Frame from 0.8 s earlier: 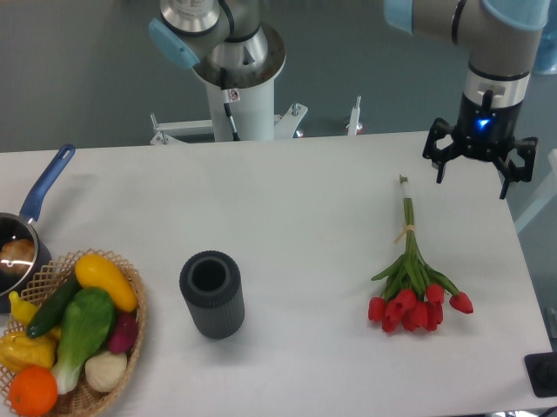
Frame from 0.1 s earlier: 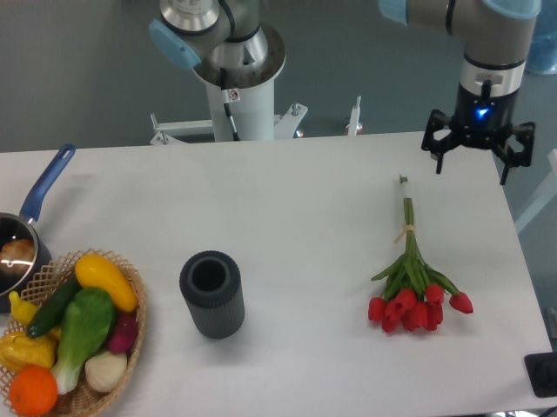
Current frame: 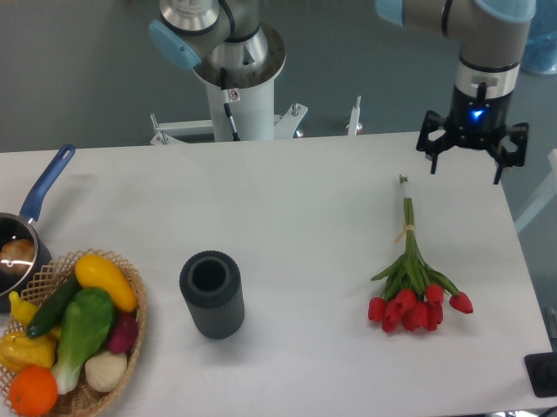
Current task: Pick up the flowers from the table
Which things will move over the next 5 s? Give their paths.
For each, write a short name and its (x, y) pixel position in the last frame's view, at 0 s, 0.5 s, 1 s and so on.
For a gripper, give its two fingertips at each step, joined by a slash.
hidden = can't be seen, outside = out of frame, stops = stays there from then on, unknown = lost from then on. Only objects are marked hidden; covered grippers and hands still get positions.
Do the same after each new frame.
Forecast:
gripper: (497, 178)/(439, 169) (447, 186)/(397, 177) (451, 200)/(404, 191) (442, 218)/(398, 208) (434, 229)/(391, 218) (436, 234)/(394, 222) (437, 242)/(394, 232) (432, 243)/(390, 232) (426, 247)/(388, 237) (420, 247)/(394, 241) (414, 247)/(401, 243)

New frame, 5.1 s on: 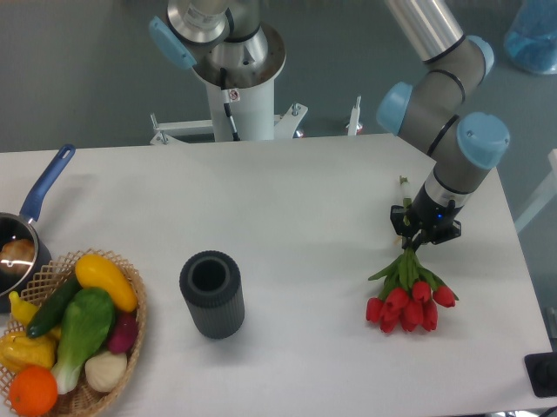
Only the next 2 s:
red tulip bouquet: (410, 277) (417, 279) (424, 283) (441, 292) (460, 284)
gripper: (414, 246)/(403, 243) (418, 246)/(408, 244) (427, 249)/(416, 247) (444, 256)/(432, 253) (457, 252)/(444, 249)

